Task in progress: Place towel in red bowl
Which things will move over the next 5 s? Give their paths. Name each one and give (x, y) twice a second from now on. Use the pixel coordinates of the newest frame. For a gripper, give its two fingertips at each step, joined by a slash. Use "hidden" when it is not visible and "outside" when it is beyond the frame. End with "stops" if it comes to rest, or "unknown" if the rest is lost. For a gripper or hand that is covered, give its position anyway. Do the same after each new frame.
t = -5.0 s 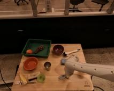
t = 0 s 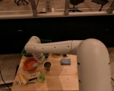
gray towel: (37, 65) (36, 65) (35, 65) (35, 65) (34, 65) (33, 65) (33, 65) (32, 65) (31, 65) (31, 65) (30, 65)
robot's right gripper: (41, 63)/(41, 62) (38, 63)/(38, 63) (37, 64)/(37, 63) (37, 64)/(36, 63) (36, 64)/(36, 64) (35, 65)/(35, 64) (35, 65)/(34, 64) (34, 64)/(34, 64) (34, 64)/(33, 63) stops

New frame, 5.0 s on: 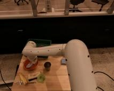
gray towel: (30, 65) (30, 65) (30, 64) (30, 64) (30, 64) (30, 63) (30, 63) (30, 62) (30, 62) stops
robot's right gripper: (33, 63)/(33, 63) (33, 63)/(33, 62) (33, 63)/(33, 62) (33, 63)/(32, 62) (33, 63)/(32, 61) (33, 62)/(32, 61) (34, 62)/(32, 60) (34, 62)/(31, 60) (34, 62)/(31, 59) (34, 62)/(30, 58) (34, 62)/(30, 58)

